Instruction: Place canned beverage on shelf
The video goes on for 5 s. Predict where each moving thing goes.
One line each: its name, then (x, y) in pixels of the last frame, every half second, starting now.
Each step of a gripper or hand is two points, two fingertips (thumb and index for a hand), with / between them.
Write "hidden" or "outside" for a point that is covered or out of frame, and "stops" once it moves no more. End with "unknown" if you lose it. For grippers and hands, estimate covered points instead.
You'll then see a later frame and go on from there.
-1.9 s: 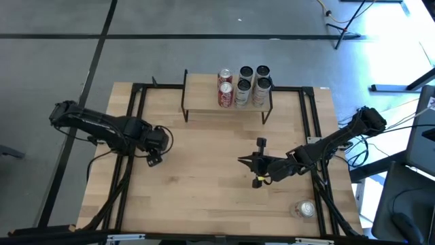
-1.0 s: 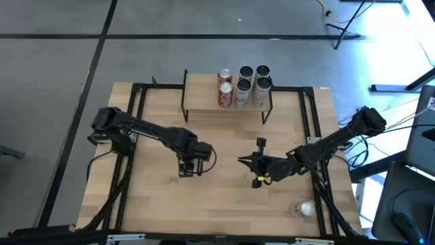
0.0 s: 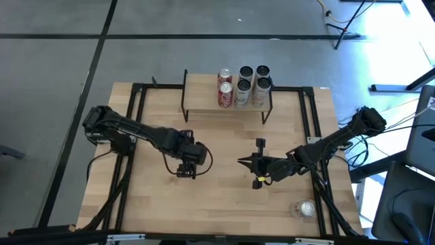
silver soda can: hidden hidden hidden hidden (207, 135) (205, 109) (207, 89) (206, 85) (207, 85) stops
hand on the left: outside outside outside outside outside outside outside (166, 239)/(167, 229) (172, 233)/(169, 225) (172, 231)/(169, 222) outside
robot's left gripper: (193, 149)/(192, 164) (196, 151)/(196, 166) (201, 153)/(201, 167) (203, 154)/(203, 167) (209, 136)/(208, 149) (205, 102)/(205, 114) (203, 77)/(204, 88) (204, 76)/(205, 86) (206, 76)/(207, 87) (208, 73)/(209, 87) (208, 64)/(210, 80)
robot's right gripper: (238, 160)/(238, 160) (238, 160)/(238, 160) (238, 160)/(238, 160) (238, 160)/(238, 160) (238, 161)/(238, 160) (238, 163)/(238, 162) (238, 159)/(238, 159) (239, 151)/(239, 151) stops

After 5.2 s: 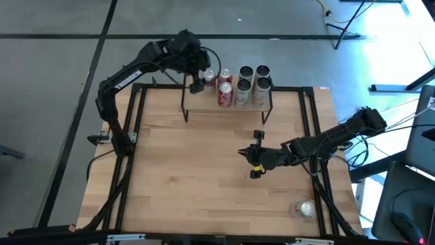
robot's left gripper: (209, 66)/(211, 82) (213, 110)/(212, 127) (209, 153)/(208, 170) (213, 191)/(208, 210) (209, 208)/(203, 227) (205, 212)/(199, 232) stops
robot's right gripper: (239, 151)/(239, 151) (238, 152)/(238, 152) (240, 163)/(240, 163) (279, 190)/(279, 189) (302, 198)/(305, 193) (300, 222)/(311, 206) (301, 216)/(312, 202) stops

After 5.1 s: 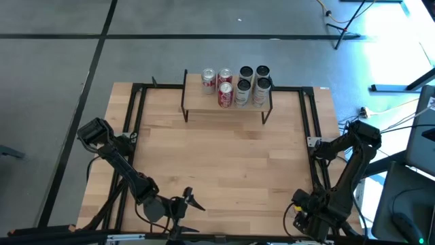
silver soda can: hidden (276, 210) hidden hidden hidden hidden (236, 178) (235, 178) (234, 178) (229, 165) (218, 133)
robot's left gripper: (205, 211)/(199, 231) (205, 214)/(198, 233) (206, 196)/(204, 214) (208, 190)/(205, 207) (215, 176)/(214, 192) (220, 167)/(221, 183) (228, 165)/(228, 182) (237, 168)/(235, 185) (242, 173)/(240, 186) (233, 157)/(233, 170) (208, 104)/(213, 116)
robot's right gripper: (299, 217)/(309, 204) (280, 216)/(284, 204) (245, 202)/(246, 189) (239, 187)/(238, 174) (240, 184)/(237, 169) (248, 183)/(245, 167) (258, 182)/(259, 166) (254, 178)/(255, 162) (251, 180)/(251, 164) stops

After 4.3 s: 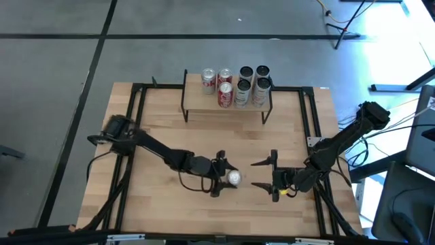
silver soda can: (234, 178) (223, 146) (212, 113) (207, 95) stops
robot's left gripper: (239, 172)/(237, 184) (215, 123)/(219, 136) (207, 91)/(213, 101) (209, 86)/(214, 95) (208, 84)/(215, 95) (208, 83)/(215, 95) (203, 75)/(210, 87) (187, 108)/(190, 116) (185, 145)/(185, 145) (182, 136)/(182, 137) (179, 136)/(179, 136)
robot's right gripper: (251, 183)/(251, 166) (251, 183)/(251, 166) (251, 182)/(251, 166) (252, 183)/(251, 166) (252, 184)/(251, 167) (252, 184)/(251, 167) (252, 184)/(251, 167) (250, 182)/(250, 166) (248, 157)/(248, 156) (261, 145)/(261, 143) (269, 137)/(270, 135)

